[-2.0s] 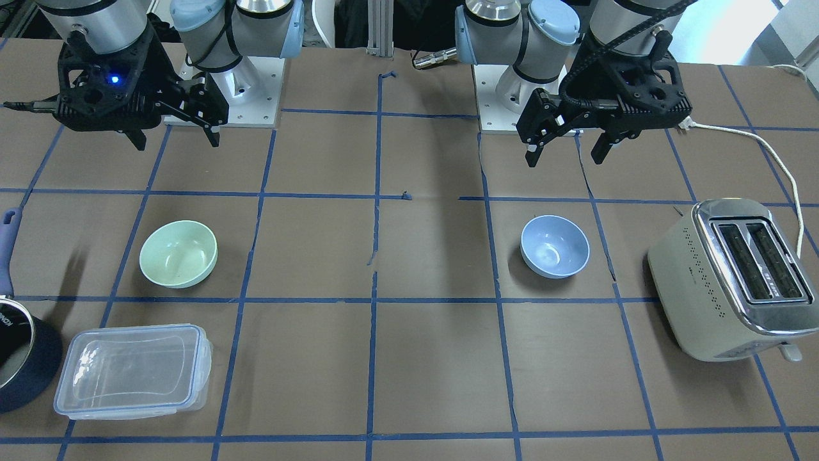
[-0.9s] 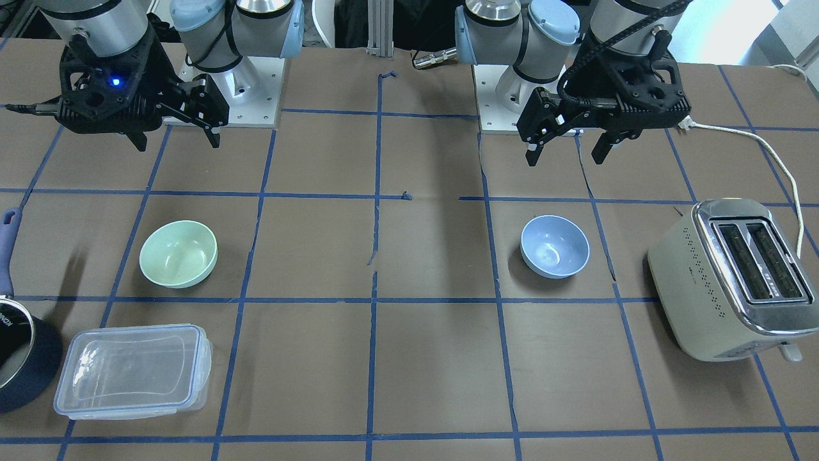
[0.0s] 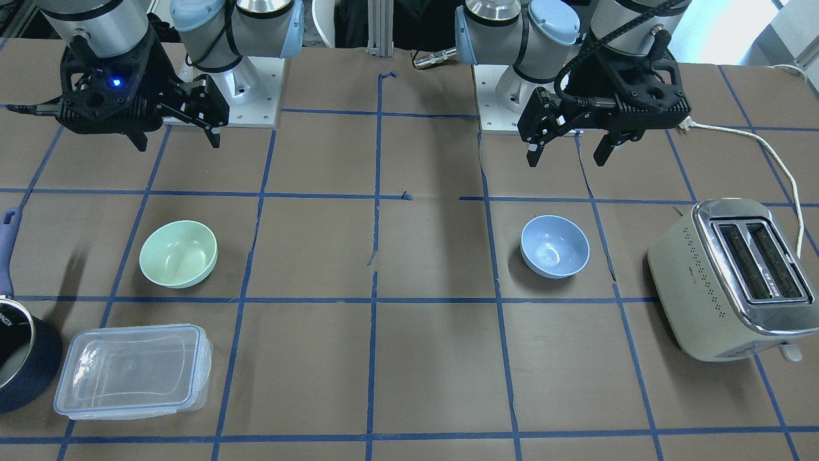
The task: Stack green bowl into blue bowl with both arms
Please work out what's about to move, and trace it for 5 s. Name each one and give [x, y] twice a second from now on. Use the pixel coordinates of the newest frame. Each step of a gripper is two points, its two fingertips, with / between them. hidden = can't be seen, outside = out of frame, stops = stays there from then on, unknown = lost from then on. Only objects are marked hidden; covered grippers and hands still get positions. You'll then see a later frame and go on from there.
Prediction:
blue bowl: [554, 246] [554, 246] [554, 246] [554, 246] [554, 246] [532, 248] [496, 251] [460, 254] [405, 253] [385, 251] [375, 249]
robot's left gripper: [597, 159]/[535, 161] [597, 160]/[536, 164] [634, 180]/[578, 180] [622, 217]/[578, 220] [598, 238]/[559, 241] [584, 245]/[561, 246] [566, 250]/[564, 250] [507, 258]/[505, 258] [430, 253]/[428, 253] [404, 247]/[402, 247] [400, 246]/[396, 246]
robot's right gripper: [215, 144]/[149, 147] [215, 143]/[148, 146] [200, 151]/[133, 152] [115, 178]/[55, 168] [120, 213]/[69, 204] [143, 238]/[96, 232] [158, 252]/[114, 247] [171, 258]/[130, 253] [178, 257]/[146, 253] [162, 255]/[159, 255] [146, 253]/[143, 252]

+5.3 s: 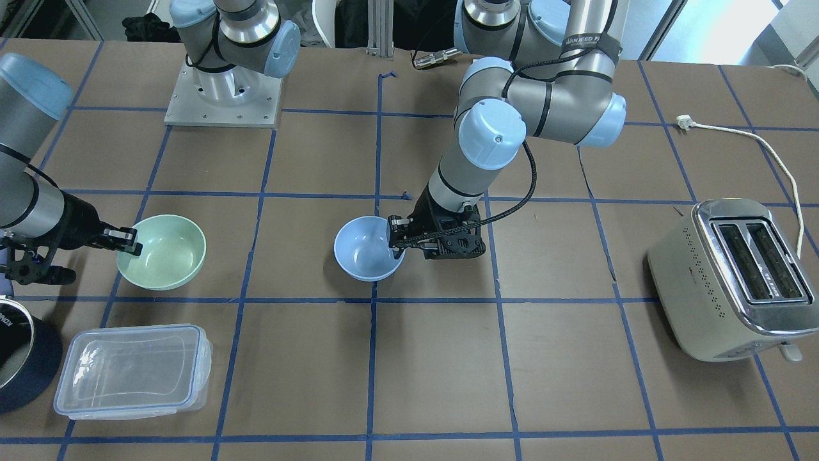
green bowl: [161, 252] [225, 249] [288, 246] [328, 243] [356, 241] [367, 242] stops
robot's left gripper: [421, 250]/[397, 251] [519, 208]/[461, 204] [596, 154]/[531, 151] [599, 171]/[533, 167] [595, 174]/[529, 170] stops
robot's right gripper: [141, 250]/[138, 250] [174, 249]/[171, 249] [253, 248]/[250, 247] [323, 236]/[320, 236] [339, 238]/[336, 238] [348, 239]/[330, 240] [349, 250]/[304, 250] [290, 259]/[239, 254] [233, 218]/[173, 211] [240, 173]/[179, 170] [232, 160]/[168, 159]

